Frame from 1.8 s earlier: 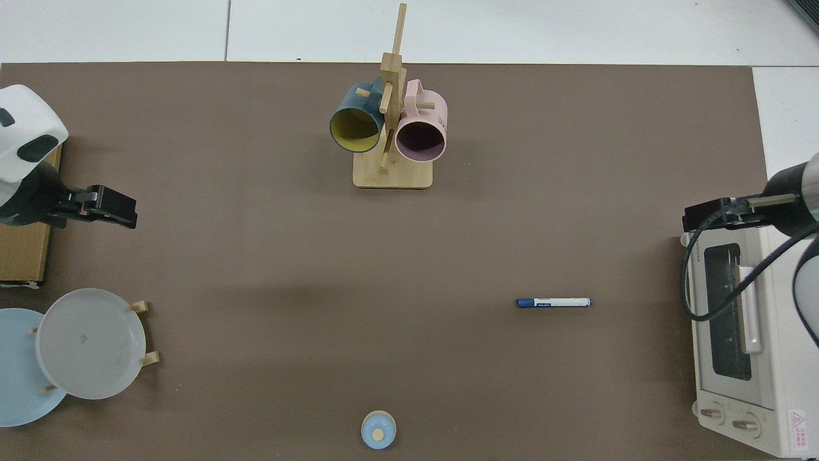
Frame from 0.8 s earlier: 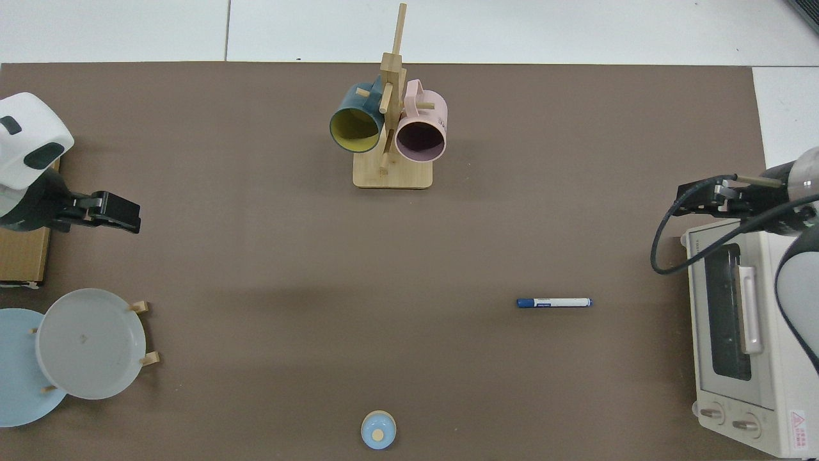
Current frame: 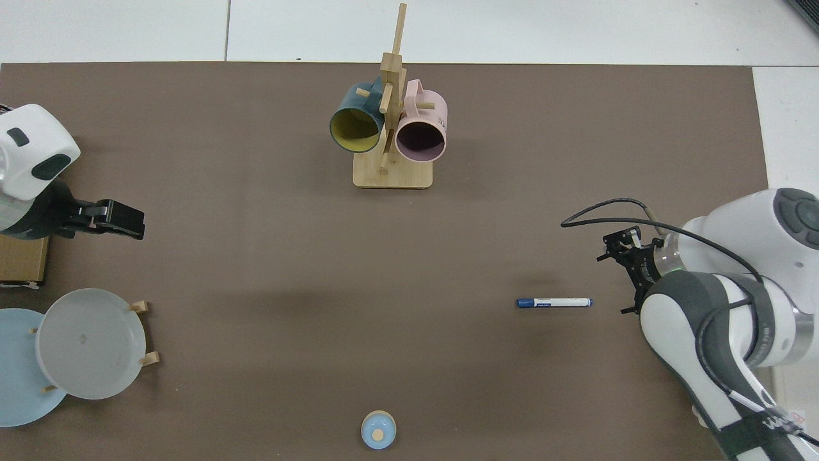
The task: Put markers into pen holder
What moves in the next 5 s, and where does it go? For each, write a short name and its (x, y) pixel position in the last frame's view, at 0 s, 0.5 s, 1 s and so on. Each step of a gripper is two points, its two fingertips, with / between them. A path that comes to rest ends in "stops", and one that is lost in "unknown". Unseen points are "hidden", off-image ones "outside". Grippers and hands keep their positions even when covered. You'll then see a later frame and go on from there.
blue and white marker: (554, 302) (554, 302) (554, 302) (554, 300) (552, 298) (538, 292) (471, 269) (376, 242) (327, 234) (305, 237) (305, 237)
robot's left gripper: (139, 233)/(75, 232) (140, 237)/(76, 236) (141, 239)/(77, 238) (142, 242)/(78, 242) (143, 243)/(79, 243) (151, 246)/(89, 237) (193, 249)/(135, 220) (190, 261)/(160, 201) (211, 250)/(211, 177) (230, 247)/(245, 177) (261, 256)/(273, 209)
robot's right gripper: (625, 309)/(602, 261) (597, 315)/(581, 269) (588, 318)/(574, 275) (585, 320)/(572, 281) (576, 303)/(573, 295) (573, 289)/(568, 280) (500, 280)/(496, 268) (410, 254)/(411, 241) (352, 255)/(355, 243) (340, 255)/(343, 243) (340, 255)/(343, 243)

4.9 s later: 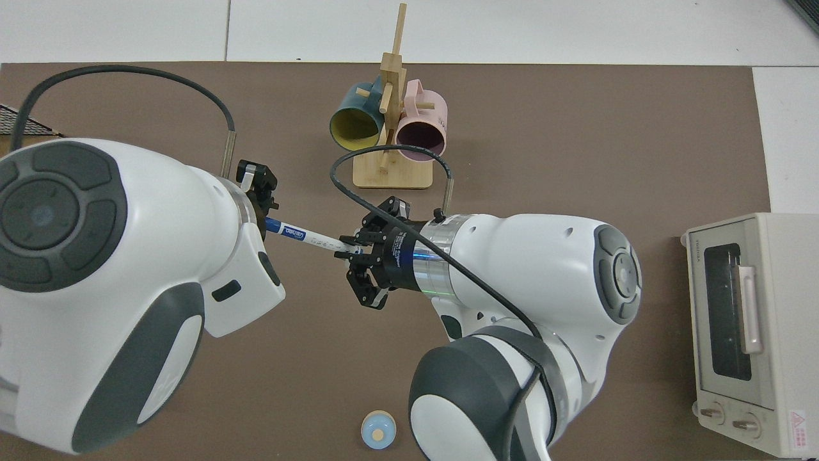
blue and white marker: (305, 236) (305, 243) (265, 235) (187, 224) (79, 218) hidden hidden hidden hidden hidden hidden
robot's left gripper: (257, 257)/(271, 205) (275, 240)/(278, 227) (267, 244)/(270, 232) (157, 227)/(157, 214) outside outside outside outside outside outside (56, 225)/(8, 189)
robot's right gripper: (340, 255)/(343, 243) (338, 260)/(342, 248) (348, 274)/(355, 240) (471, 307)/(443, 248) (630, 260)/(574, 229) (687, 230)/(621, 231) (719, 213)/(649, 217) (732, 205)/(662, 208) stops

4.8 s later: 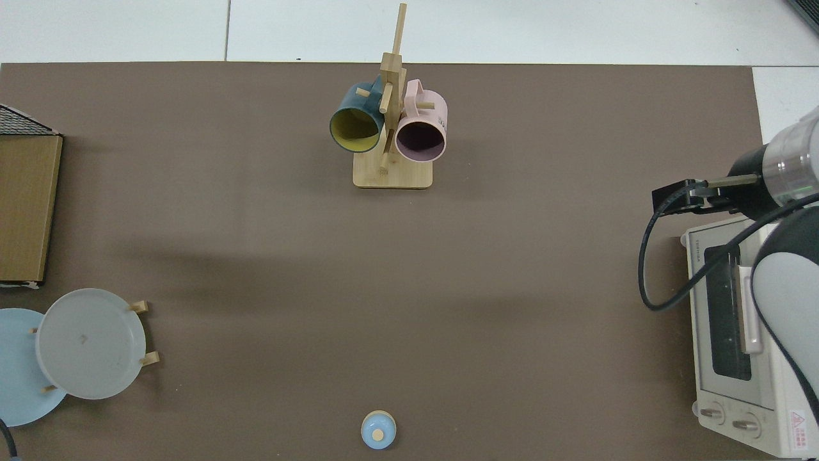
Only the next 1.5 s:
robot's left gripper: outside (112, 220)/(60, 197) (135, 211)/(71, 201) (111, 225)/(44, 219)

